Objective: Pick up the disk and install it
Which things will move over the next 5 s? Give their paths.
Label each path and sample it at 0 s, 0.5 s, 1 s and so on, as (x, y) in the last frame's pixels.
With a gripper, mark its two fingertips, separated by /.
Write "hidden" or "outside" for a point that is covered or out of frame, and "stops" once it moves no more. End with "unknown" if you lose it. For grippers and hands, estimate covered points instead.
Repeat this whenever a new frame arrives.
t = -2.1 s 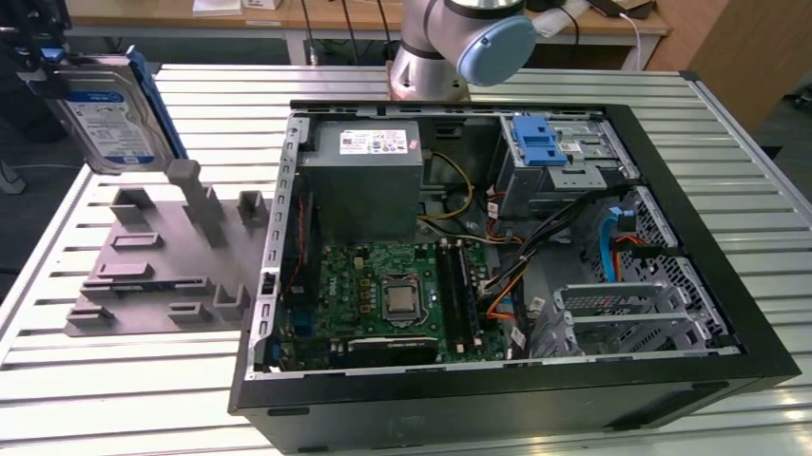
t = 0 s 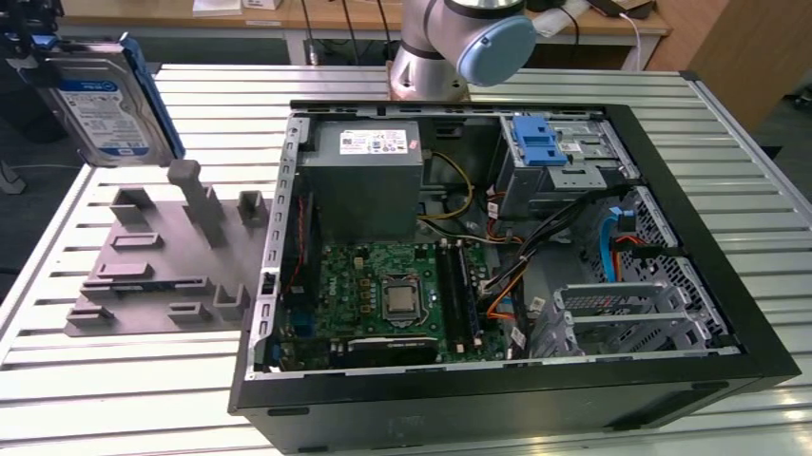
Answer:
hard disk in blue caddy: (105, 104) (104, 100) (102, 98) (101, 96) (100, 93) (98, 91) (96, 87) (95, 84) (94, 82) (92, 80) (90, 77)
gripper: (66, 71)/(54, 86) (65, 68)/(52, 83) (63, 66)/(50, 80) (61, 63)/(48, 78) (59, 60)/(46, 75) (57, 57)/(44, 72) (55, 53)/(42, 68) (53, 50)/(39, 65) (51, 47)/(37, 62) (49, 44)/(35, 58) (47, 41)/(33, 56)

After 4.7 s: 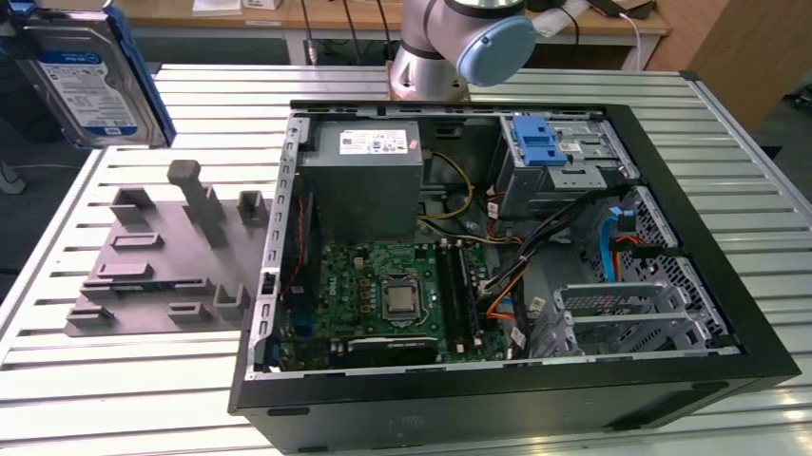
hard disk in blue caddy: (91, 79) (90, 75) (88, 73) (87, 70) (86, 68) (85, 65) (83, 63) stops
gripper: (48, 43)/(34, 57) (47, 40)/(32, 54) (45, 37)/(30, 51) (43, 34)/(28, 48) (41, 31)/(26, 45) (39, 28)/(25, 43) (38, 26)/(23, 40) stops

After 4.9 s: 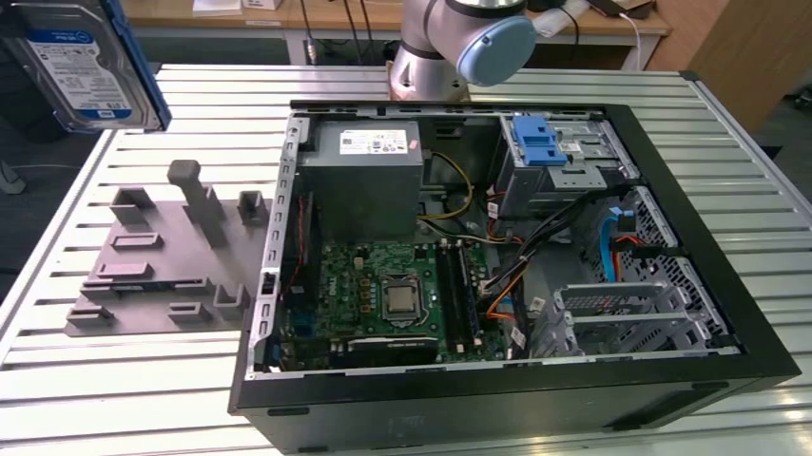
hard disk in blue caddy: (84, 58) (82, 55) (79, 51) (76, 46) (73, 40) (69, 35) (66, 29) stops
gripper: (38, 22)/(24, 36) (37, 19)/(22, 33) (34, 14)/(19, 28) (30, 8)/(15, 22) (26, 1)/(10, 15) outside/(6, 9) outside/(2, 3) outside outside outside outside

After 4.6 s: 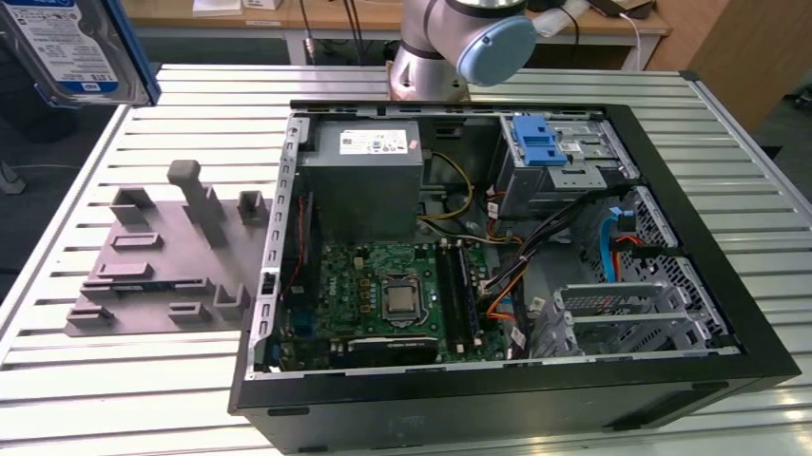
hard disk in blue caddy: (65, 24) (70, 24) (76, 24) (82, 24) (88, 24) (92, 24) (97, 24) (101, 24) (106, 24) (111, 24) (116, 24)

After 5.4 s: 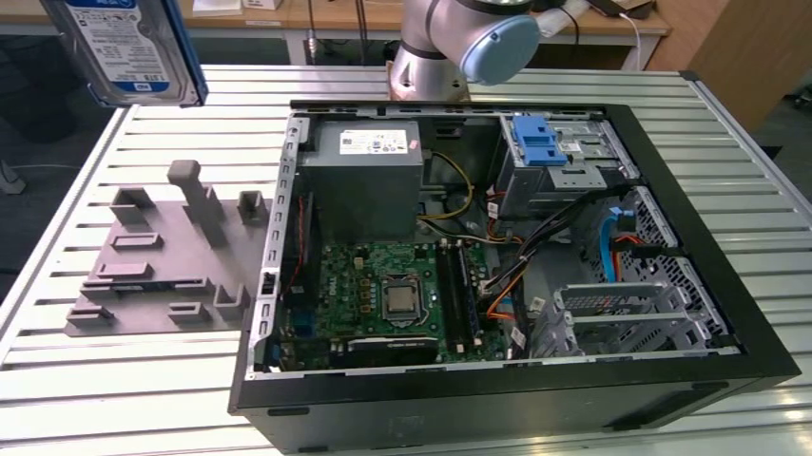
hard disk in blue caddy: (121, 24) (125, 24) (127, 25) (127, 28) (129, 28) (132, 29) (134, 29) (139, 29) (143, 29) (148, 29) (151, 29)
gripper: outside outside outside outside/(68, 2) outside/(67, 3) outside/(72, 3) outside/(77, 3) outside/(83, 3) outside/(89, 4) outside/(93, 4) outside/(97, 4)

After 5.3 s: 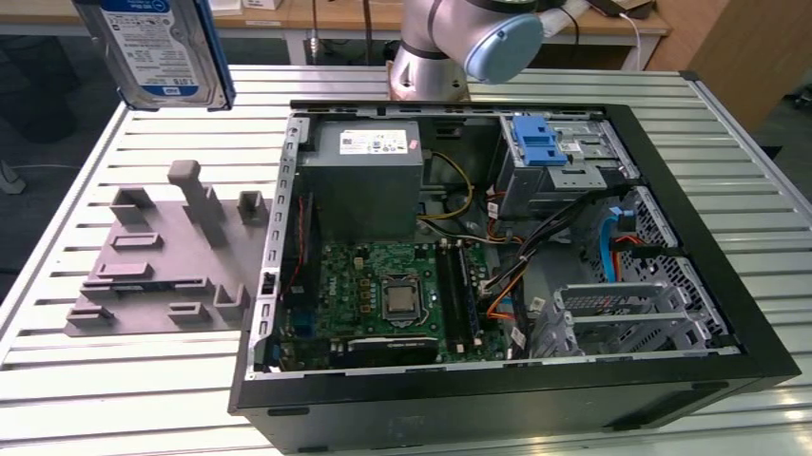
hard disk in blue caddy: (154, 29) (160, 29) (166, 29) (174, 29) (181, 29) (185, 30) (186, 33) (185, 37) (189, 39) (193, 42) (197, 44)
gripper: outside/(98, 4) outside/(105, 4) outside/(112, 5) outside/(123, 5) outside/(129, 5) outside/(134, 5) outside/(135, 7) outside/(132, 11) (141, 0)/(130, 15) (144, 2)/(133, 17) (150, 4)/(140, 18)

